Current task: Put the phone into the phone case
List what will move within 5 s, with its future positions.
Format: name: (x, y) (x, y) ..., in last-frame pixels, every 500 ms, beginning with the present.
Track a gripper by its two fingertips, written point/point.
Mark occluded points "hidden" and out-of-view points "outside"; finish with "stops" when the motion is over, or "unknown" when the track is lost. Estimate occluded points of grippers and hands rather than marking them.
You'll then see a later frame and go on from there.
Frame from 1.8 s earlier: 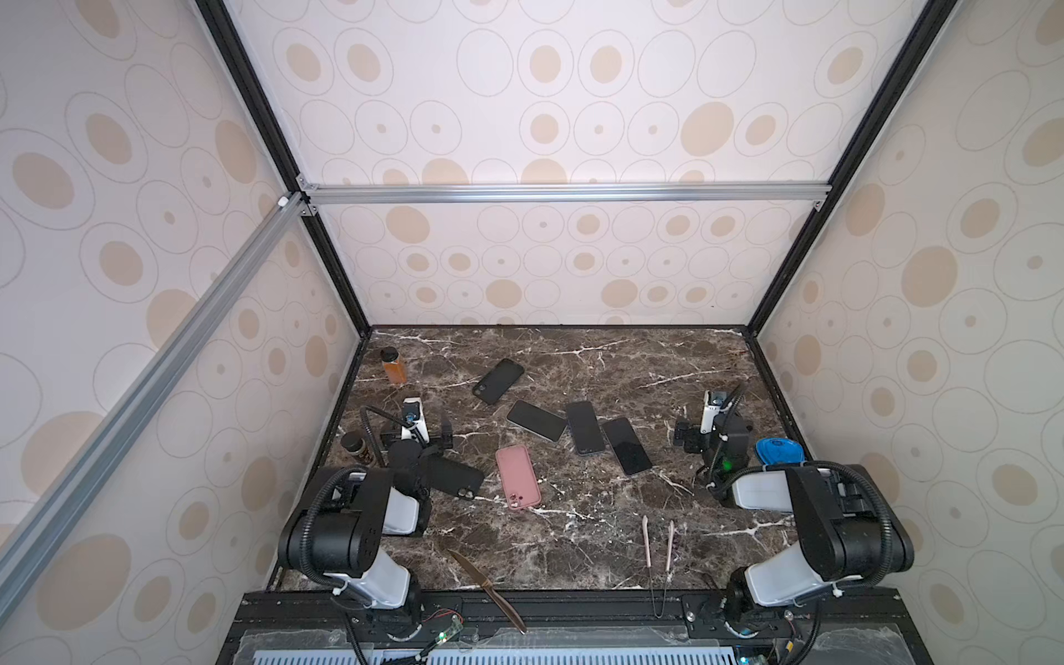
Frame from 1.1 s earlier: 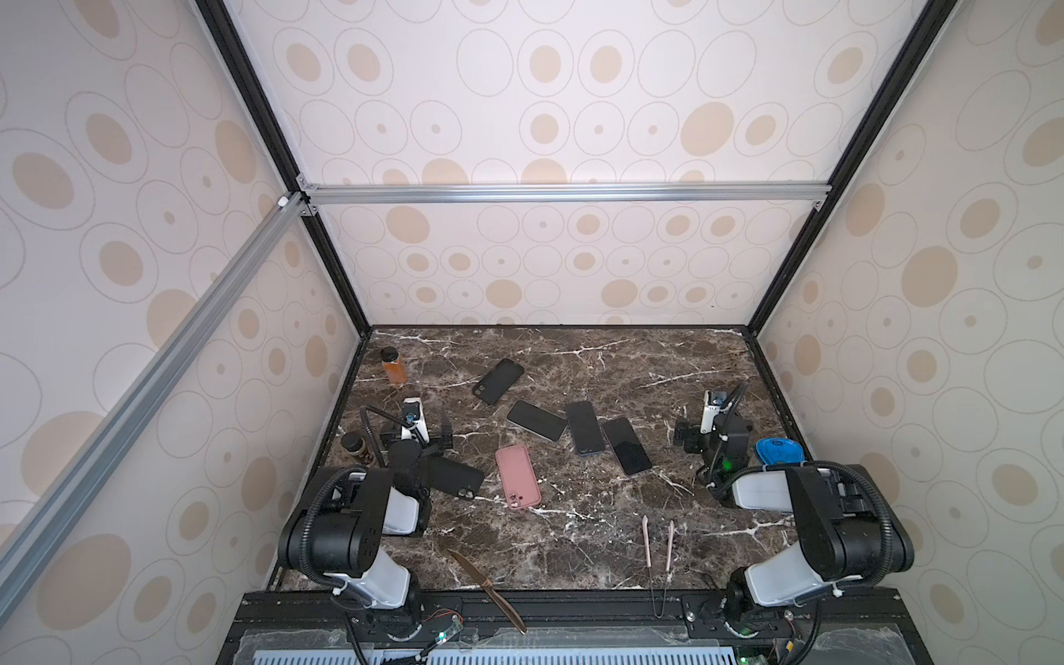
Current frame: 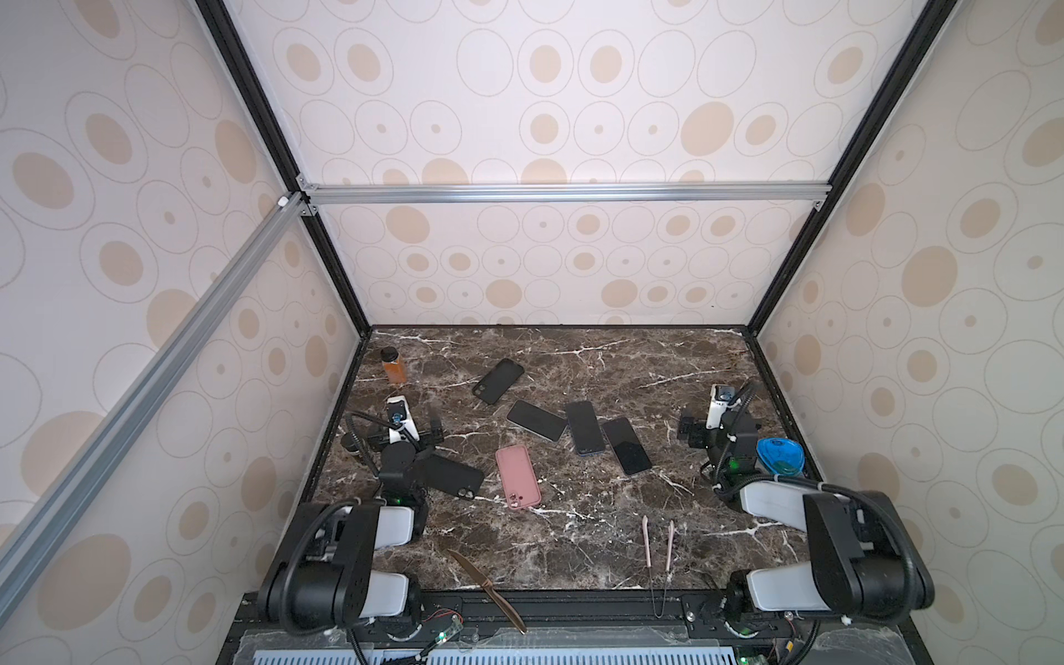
pink phone case: (519, 475) (519, 475) (519, 475) (519, 475) (519, 475) (519, 475) (519, 475) (526, 477) (536, 479) (555, 484) (572, 501)
left gripper: (436, 417)/(439, 439) (442, 397)/(448, 419) (466, 411)/(469, 435) (474, 423)/(476, 449) (484, 437)/(484, 465) (507, 462)/(502, 490) (519, 470)/(510, 502) (527, 470)/(515, 499) (537, 469)/(521, 496) (556, 473)/(535, 496) (569, 488)/(545, 507)
right gripper: (682, 417)/(678, 439) (694, 408)/(691, 431) (678, 409)/(680, 434) (673, 414)/(681, 440) (668, 424)/(680, 451) (667, 432)/(680, 457) (663, 436)/(678, 461) (662, 436)/(677, 461) (661, 437)/(676, 461) (659, 438)/(674, 463) (653, 443)/(668, 465)

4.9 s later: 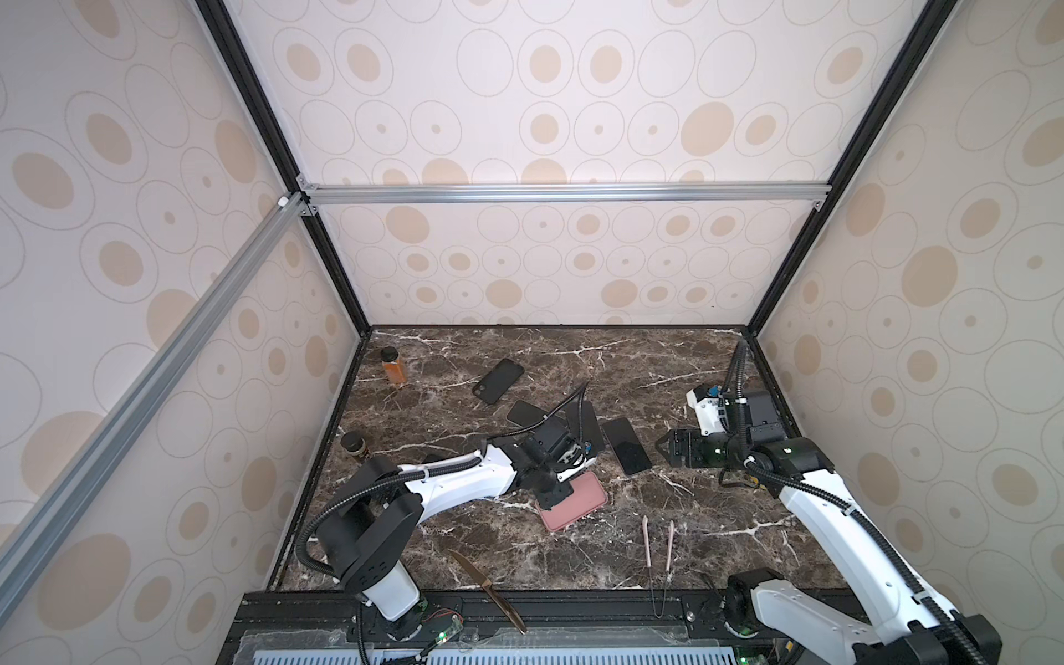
left gripper: (570, 489)/(545, 507) (566, 485)/(546, 507) (561, 482)/(546, 506) (557, 479)/(547, 505) (540, 501)/(535, 529) (541, 506)/(538, 532) (545, 507)/(545, 530) (554, 497)/(554, 522) (557, 484)/(553, 509) (555, 476)/(551, 502) (539, 470)/(537, 497)
right gripper: (655, 442)/(670, 464) (644, 448)/(658, 472) (633, 454)/(646, 479) (622, 461)/(633, 487) (611, 470)/(622, 494) (607, 477)/(617, 501) (605, 482)/(614, 507) (602, 484)/(609, 507) (601, 481)/(607, 504) (601, 473)/(609, 497) (604, 459)/(615, 482)

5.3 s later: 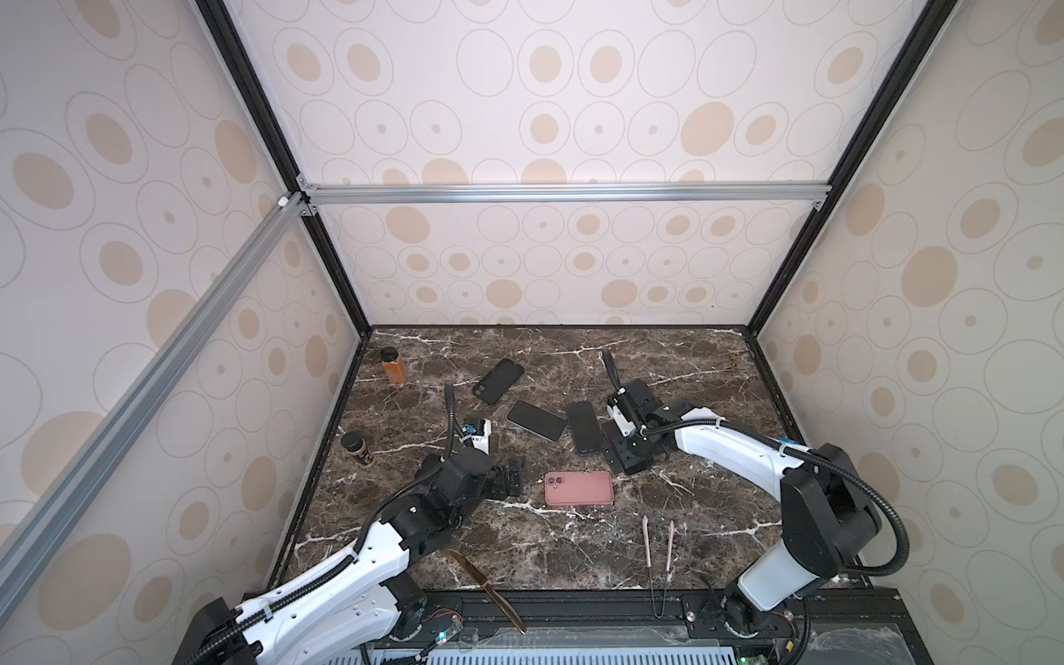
black phone with light edge: (627, 446) (627, 446) (627, 446) (628, 446) (628, 444) (626, 436) (623, 431) (614, 431) (601, 435) stops
left gripper: (517, 467)/(517, 495) (507, 472)/(507, 502) (505, 472)/(505, 502) (505, 472)/(505, 502) (509, 472)/(509, 504) (520, 471)/(520, 503) (536, 464)/(534, 497) (551, 447)/(548, 479) (557, 428)/(553, 462) (569, 419)/(563, 447) (576, 420)/(571, 437)
right gripper: (607, 446)/(623, 467) (609, 447)/(638, 454) (607, 442)/(643, 449) (610, 444)/(643, 444) (610, 442)/(643, 442) (616, 445)/(644, 438) (617, 449)/(643, 442) (610, 456)/(634, 447) (601, 462)/(624, 452) (595, 466)/(619, 458) (593, 467)/(619, 459)

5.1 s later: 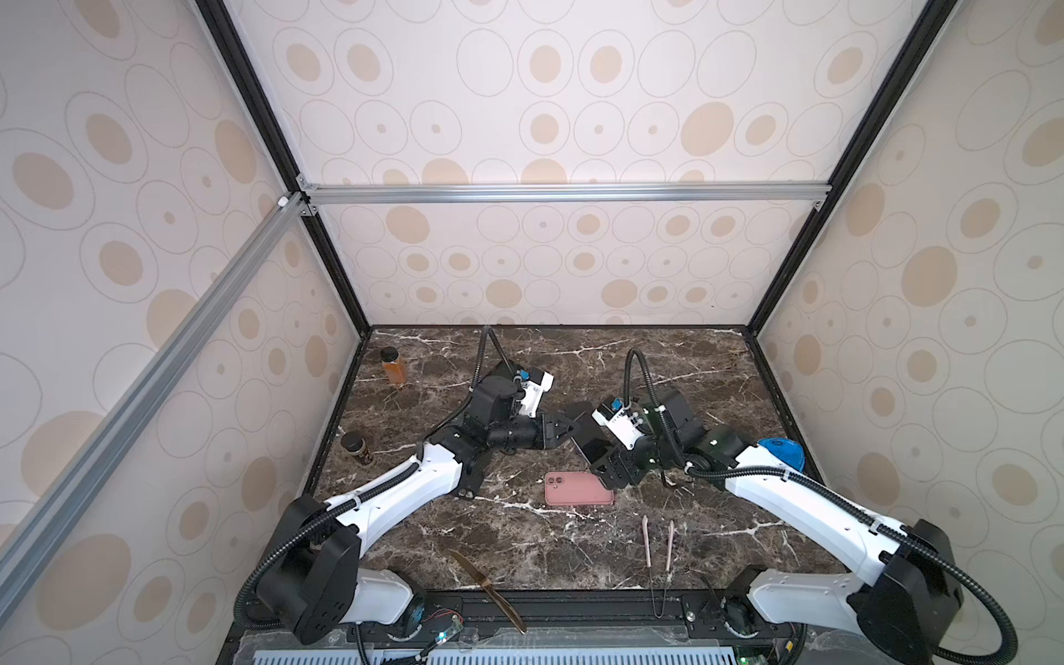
black phone with light edge: (595, 441) (597, 440) (597, 439) (589, 431) (576, 418) (566, 400) (562, 394) (560, 394) (560, 394) (562, 394) (579, 407)
left gripper: (577, 421)/(572, 436) (578, 423)/(575, 432) (577, 423)/(573, 431) (565, 417)/(561, 426) (549, 407)/(544, 417) (534, 392)/(527, 407) (525, 389)/(518, 404) (522, 387)/(517, 402) (522, 387)/(517, 402) (524, 389)/(519, 404) (527, 404)/(521, 423)
right gripper: (593, 467)/(619, 459) (593, 466)/(619, 458) (593, 465)/(619, 456) (592, 463)/(620, 451) (589, 461)/(619, 444) (581, 448)/(606, 436) (586, 428)/(601, 424) (582, 413)/(595, 413) (583, 409)/(593, 416) (583, 407)/(593, 414) (597, 412)/(603, 423)

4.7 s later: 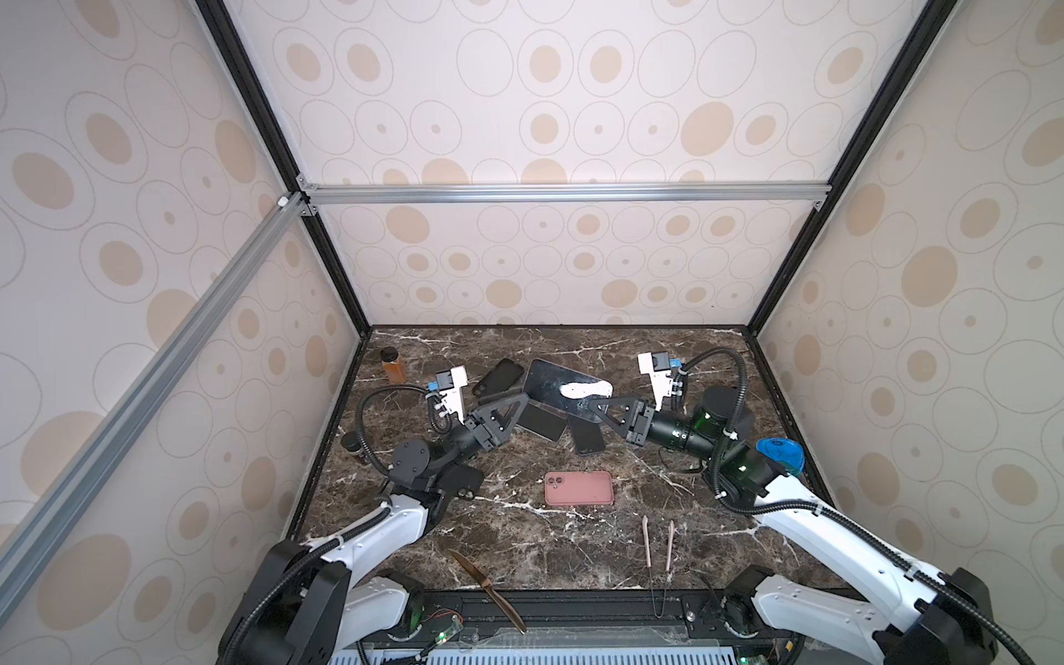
black phone with light edge: (567, 391) (587, 417) (606, 443) (619, 464) (620, 473) (615, 478) (609, 480) (603, 480) (598, 480) stops
left gripper: (527, 396)/(522, 412) (527, 409)/(520, 431) (531, 442)/(527, 466) (537, 467)/(534, 493) (545, 475)/(542, 502) stops
right gripper: (585, 402)/(595, 411) (605, 419)/(609, 431) (623, 439)/(626, 450) (635, 456)/(638, 467) (635, 466)/(638, 476) (629, 470)/(632, 480) (622, 472)/(625, 482) stops

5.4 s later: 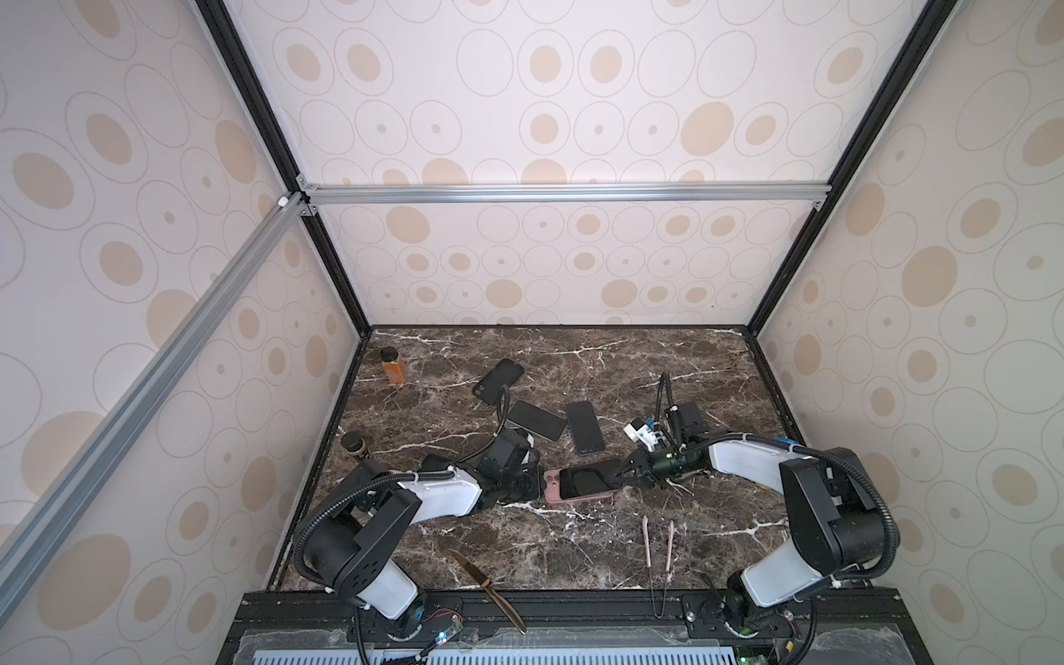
right gripper: (615, 469)/(619, 480) (613, 469)/(617, 479) (611, 469)/(616, 479) (610, 469)/(615, 479) (607, 468)/(612, 479) (603, 467)/(608, 479) (600, 468)/(605, 479) stops

